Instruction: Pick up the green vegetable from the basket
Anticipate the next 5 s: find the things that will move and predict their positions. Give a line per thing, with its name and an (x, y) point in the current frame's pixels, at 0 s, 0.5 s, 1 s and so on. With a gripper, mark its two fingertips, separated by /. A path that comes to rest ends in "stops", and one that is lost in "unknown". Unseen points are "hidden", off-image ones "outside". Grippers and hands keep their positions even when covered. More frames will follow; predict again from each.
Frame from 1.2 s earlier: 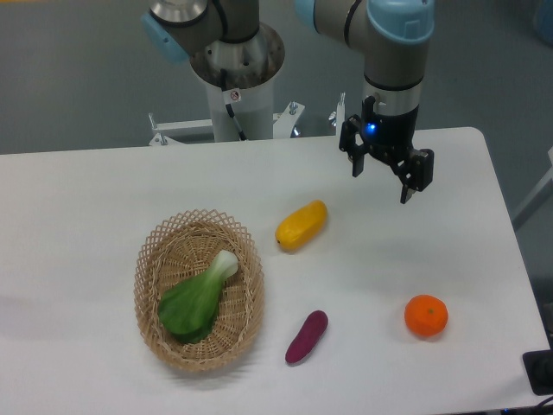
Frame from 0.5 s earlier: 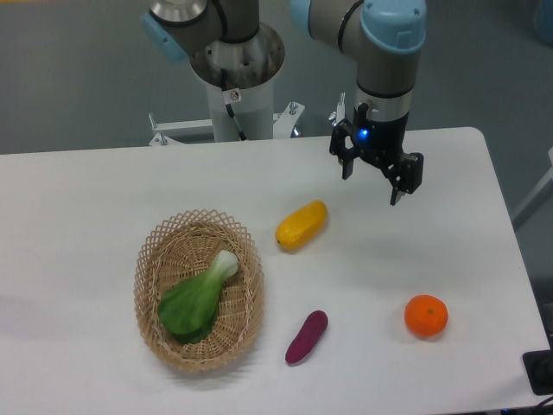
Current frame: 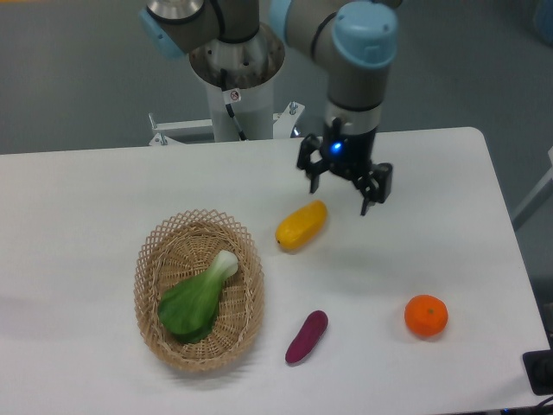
green bok choy: (196, 300) (196, 300) (196, 300) (196, 300) (196, 300) (194, 300) (193, 302) (197, 302) (215, 300) (276, 296) (323, 275)
gripper: (364, 209)/(318, 188) (307, 245)/(260, 229) (251, 271)/(211, 249) (239, 279)/(202, 255) (238, 280)/(203, 256) (233, 279)/(203, 259) (226, 277)/(212, 268) (227, 276)/(215, 267) (246, 268)/(233, 260) (303, 266)/(286, 260) (376, 233)/(360, 226)

